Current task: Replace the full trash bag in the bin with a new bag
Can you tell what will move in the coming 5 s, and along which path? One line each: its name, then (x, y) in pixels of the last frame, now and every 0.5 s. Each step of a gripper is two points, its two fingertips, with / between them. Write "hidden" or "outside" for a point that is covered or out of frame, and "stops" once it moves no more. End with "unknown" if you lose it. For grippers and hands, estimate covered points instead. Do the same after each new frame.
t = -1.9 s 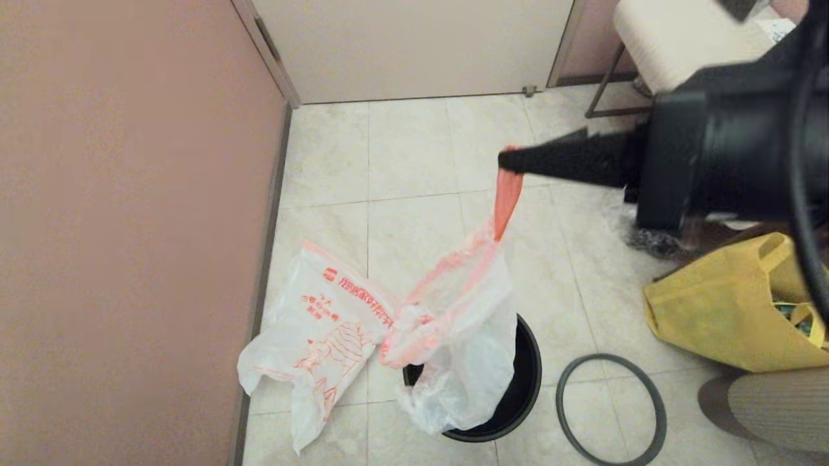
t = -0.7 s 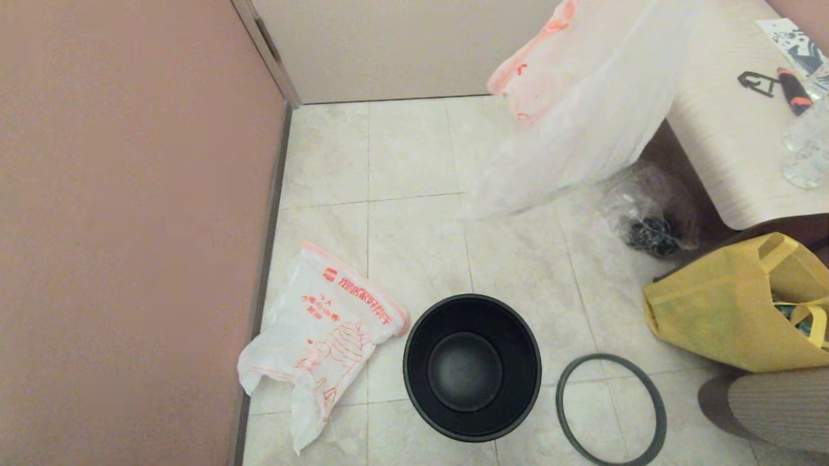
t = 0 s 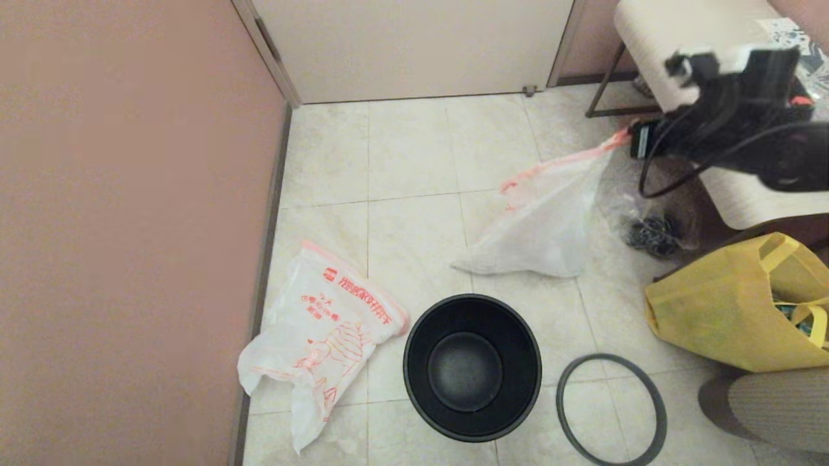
full white trash bag with red drawstring: (544, 221) (535, 239) stops
robot's right gripper: (635, 127)/(636, 127) (614, 224)/(634, 221) (602, 218)/(642, 219) (657, 231)/(667, 232) (732, 213)/(734, 213) outside stops

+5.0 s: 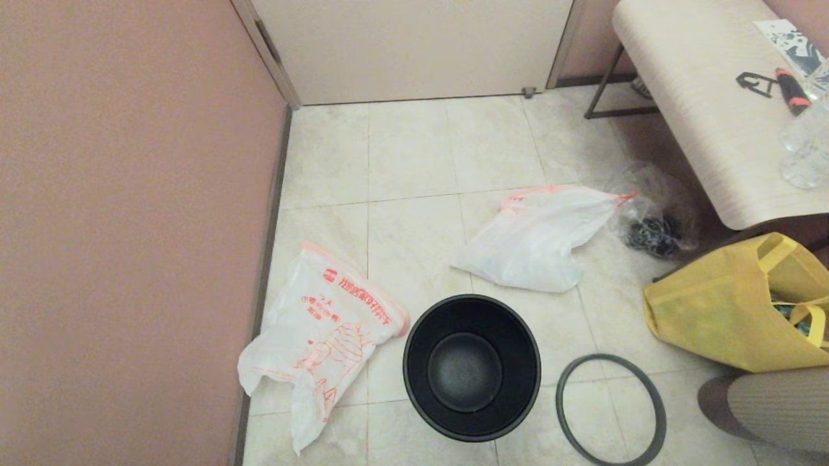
robot's left gripper: outside outside outside outside (180, 396)/(181, 396) (308, 357)/(309, 357) (348, 338)/(349, 338) (350, 332)/(371, 341) (352, 327)/(383, 340) (356, 327)/(390, 342) (353, 321)/(384, 336)

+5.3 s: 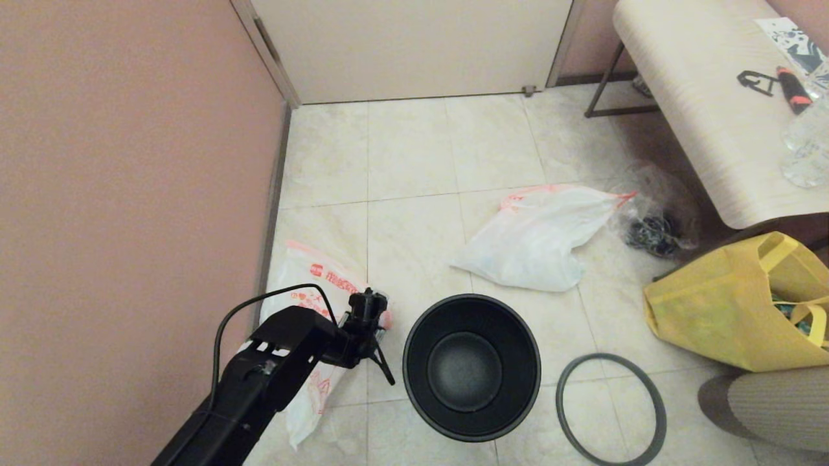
white trash bag with red print: (315, 335) (314, 336) (317, 349) (345, 347) (360, 343) (440, 324) (487, 328) (486, 326) (483, 320) (483, 323) (482, 327)
robot's left gripper: (353, 319)/(370, 327) (349, 325)/(350, 325) (338, 300)/(339, 300) (303, 282)/(304, 282) (332, 317)/(334, 317) (458, 233)/(459, 233) (484, 257)/(486, 257) (472, 228)/(473, 228) (456, 254)/(458, 254) (455, 260)/(456, 260) (441, 260)/(442, 260)
robot's right gripper: outside outside outside outside outside outside outside outside outside (769, 434)/(770, 434) (565, 376)/(566, 376)

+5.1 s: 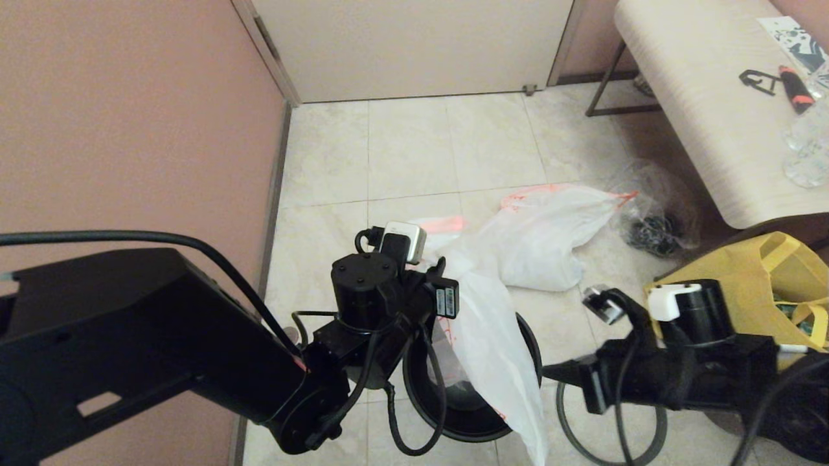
white trash bag with red print: (482, 328) (465, 332) (466, 336) (459, 327) (444, 321) (444, 324) (447, 329) (454, 332) stops
black trash bin: (471, 368) (471, 368) (471, 368) (471, 368) (471, 368) (472, 368) (474, 371) (484, 374) stops
robot's left gripper: (441, 261)/(442, 261) (435, 274)/(436, 274) (441, 292)/(442, 292) (421, 306)/(451, 318) (360, 295)/(424, 321) (286, 259)/(377, 286) (275, 259)/(371, 286) (298, 279)/(390, 311) (283, 289)/(370, 315) (280, 301)/(365, 322) (278, 323)/(360, 341)
robot's right gripper: (544, 369)/(545, 369) (471, 357)/(472, 356) (468, 353)/(469, 353) (471, 336)/(472, 335) (469, 338)/(470, 338) (469, 337)/(470, 336) (479, 356)/(480, 355) (504, 387)/(505, 387) (497, 353)/(499, 352) (467, 325)/(500, 314) (481, 335)/(493, 329)

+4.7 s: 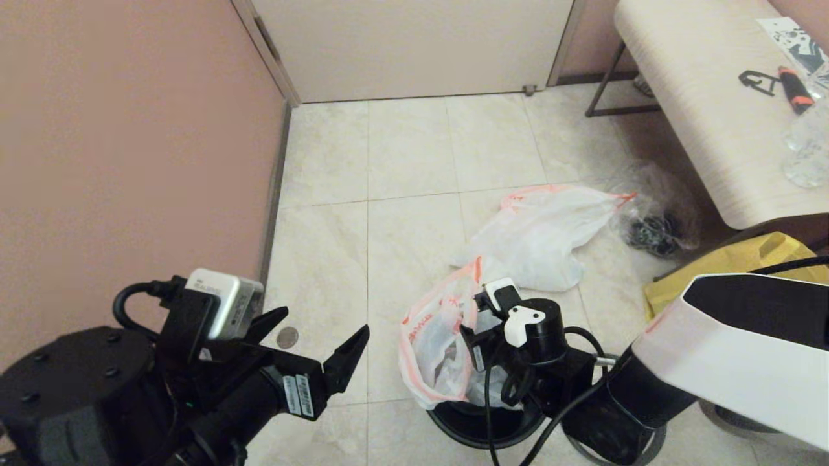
white trash bag with red print: (457, 334) (460, 335) (463, 336) (465, 337) (464, 337) (466, 337) (477, 343) (486, 354) (483, 351) (475, 345) (445, 324)
black trash bin: (488, 375) (487, 375) (486, 375) (486, 375) (486, 375) (486, 375) (486, 375) (484, 373) (480, 366) (470, 357) (439, 337)
robot's left gripper: (282, 312)/(365, 331) (288, 336)/(368, 356) (356, 395)/(425, 400) (382, 361)/(441, 347) (403, 366)/(437, 355) (418, 368)/(419, 368) (408, 398)/(409, 398) (427, 406)/(428, 406) (422, 423)/(423, 423) (407, 413)/(408, 413) (373, 397)/(374, 397)
robot's right gripper: (464, 327)/(500, 314) (503, 342)/(504, 342) (521, 351)/(522, 351) (519, 348)/(520, 347) (518, 345)/(519, 344) (519, 341)/(520, 341) (552, 371)/(553, 370) (566, 411)/(567, 410) (569, 435)/(570, 435) (531, 385)/(532, 385) (496, 347)/(496, 347)

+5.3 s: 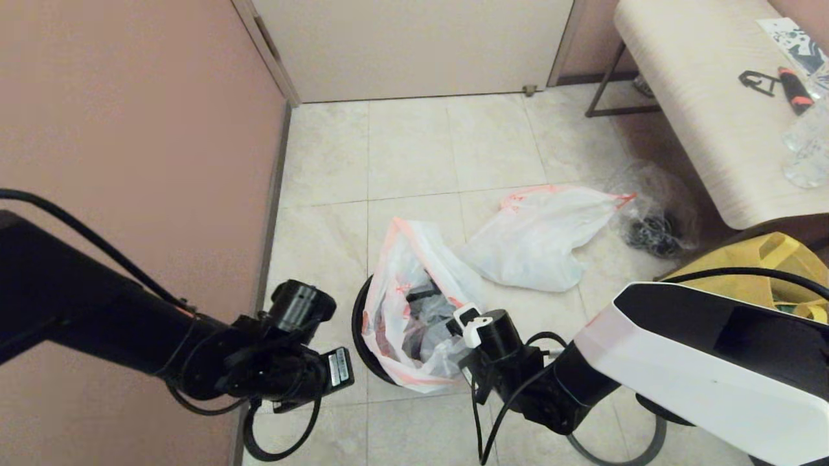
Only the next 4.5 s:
robot's left gripper: (338, 385)/(339, 385) (350, 349)/(378, 336) (364, 357)/(403, 338) (384, 346)/(387, 345) (376, 357)/(380, 356) (362, 369)/(392, 356) (363, 361)/(397, 346) (381, 357)/(382, 357) (375, 353)/(376, 352) (363, 400)/(363, 400)

